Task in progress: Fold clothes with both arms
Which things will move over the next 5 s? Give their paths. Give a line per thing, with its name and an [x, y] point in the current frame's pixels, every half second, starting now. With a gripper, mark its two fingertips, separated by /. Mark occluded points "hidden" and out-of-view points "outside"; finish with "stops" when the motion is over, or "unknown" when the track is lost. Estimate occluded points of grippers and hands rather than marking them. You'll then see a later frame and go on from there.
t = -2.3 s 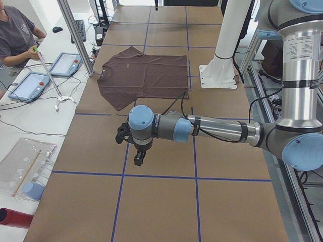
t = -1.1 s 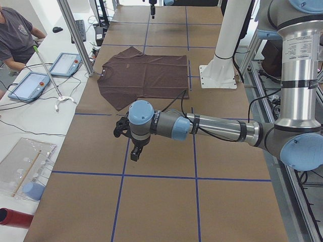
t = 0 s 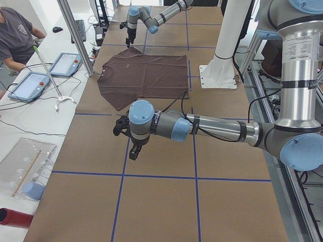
robot's left gripper: [135, 156]/[144, 140] [135, 156]/[144, 140] [135, 155]/[144, 139] [135, 154]/[143, 138] [135, 152]/[144, 136] [134, 151]/[143, 136] [132, 142]/[140, 128] [135, 120]/[138, 107] [131, 111]/[131, 99] [121, 112]/[121, 102] [118, 112]/[118, 104]
robot's right gripper: [129, 48]/[133, 44] [129, 49]/[133, 45] [131, 48]/[132, 47] [131, 50]/[131, 50] [128, 55]/[129, 55] [127, 58]/[127, 58] [123, 57]/[125, 55] [130, 50]/[135, 47] [139, 44]/[143, 42] [142, 42]/[146, 40] [142, 42]/[146, 39]

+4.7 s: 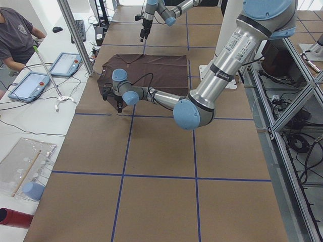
robot's left gripper: [120, 112]/[120, 103] [118, 112]/[118, 105] [119, 112]/[119, 106] [118, 108]/[118, 107] [117, 96]/[117, 96] [122, 85]/[122, 84] [124, 84]/[124, 84] [122, 84]/[122, 83] [123, 82]/[122, 78] [135, 78]/[133, 70] [142, 77]/[140, 69]
robot's right gripper: [142, 42]/[146, 39] [142, 42]/[146, 39] [142, 42]/[146, 40] [143, 42]/[147, 40] [143, 43]/[147, 41] [144, 45]/[147, 42] [144, 46]/[147, 43] [144, 46]/[148, 43] [145, 45]/[149, 42] [161, 46]/[165, 44] [177, 54]/[181, 51]

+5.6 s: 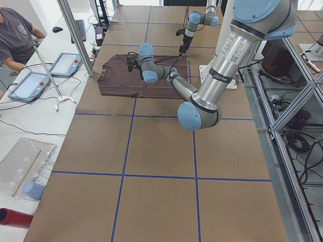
robot's left gripper: [142, 78]/[141, 70] [142, 79]/[141, 71] [142, 80]/[141, 72] [142, 80]/[141, 72] [142, 81]/[141, 73] [142, 81]/[141, 73] [142, 80]/[141, 72] [160, 84]/[158, 76] [185, 94]/[182, 88] [194, 99]/[191, 95] [190, 99]/[188, 95]

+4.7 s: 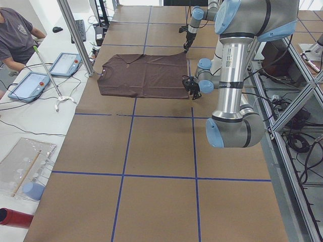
dark brown T-shirt: [144, 76] [144, 76] [144, 76] [145, 75] [149, 73] [152, 71] [151, 71] [145, 72] [139, 73] stops
robot's left gripper: [193, 99]/[191, 95] [189, 100]/[187, 95] [187, 98]/[186, 96] [186, 95]/[186, 95] [187, 89]/[187, 89] [195, 79]/[195, 79] [186, 73]/[186, 73] [149, 77]/[149, 77] [125, 83]/[125, 83] [117, 85]/[117, 85] [117, 83]/[117, 81]
robot's right gripper: [185, 53]/[186, 53] [185, 53]/[185, 53] [185, 53]/[185, 53] [185, 53]/[186, 53] [186, 52]/[186, 51] [196, 44]/[196, 44] [186, 39]/[186, 39] [158, 42]/[158, 42] [137, 45]/[137, 45] [133, 47]/[133, 47] [133, 47]/[133, 46]

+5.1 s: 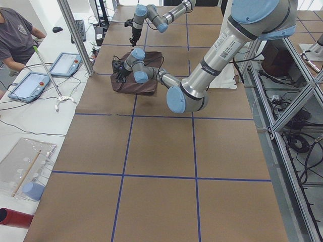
dark brown T-shirt: [137, 73] [137, 73] [137, 73] [137, 73] [138, 73] [143, 71] [148, 69] [154, 68] [166, 66] [175, 65] [175, 65]
robot's left gripper: [117, 81]/[117, 79] [122, 79]/[122, 76] [123, 79]/[123, 76] [123, 80]/[123, 76] [124, 80]/[123, 77] [124, 82]/[123, 78] [124, 83]/[123, 79] [126, 80]/[126, 76] [143, 74]/[142, 70] [161, 82]/[159, 73] [168, 86]/[165, 80]
robot's right gripper: [134, 46]/[135, 46] [148, 49]/[151, 47] [154, 55]/[158, 53] [157, 54]/[162, 52] [160, 55]/[164, 53] [162, 54]/[162, 54] [164, 52]/[164, 52] [184, 48]/[184, 47] [208, 49]/[209, 48] [193, 48]/[198, 45] [179, 46]/[186, 44]

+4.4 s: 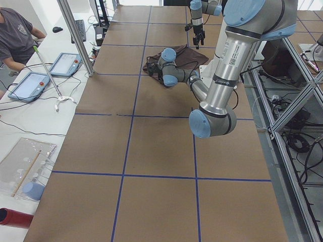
dark brown T-shirt: [175, 65] [175, 65] [173, 66] [169, 67] [166, 69] [158, 72] [148, 75] stops
robot's left gripper: [158, 80]/[155, 72] [167, 86]/[165, 79] [169, 87]/[167, 82] [167, 85]/[167, 85] [145, 81]/[145, 81] [120, 79]/[119, 79] [122, 78]/[122, 72] [133, 77]/[133, 70] stops
robot's right gripper: [198, 49]/[202, 46] [180, 46]/[186, 44] [178, 46]/[185, 44] [178, 47]/[185, 44] [177, 46]/[184, 44] [174, 45]/[181, 43] [167, 51]/[174, 49] [170, 64]/[174, 60] [177, 68]/[178, 61] [178, 62]/[177, 55] [176, 57]/[175, 50]

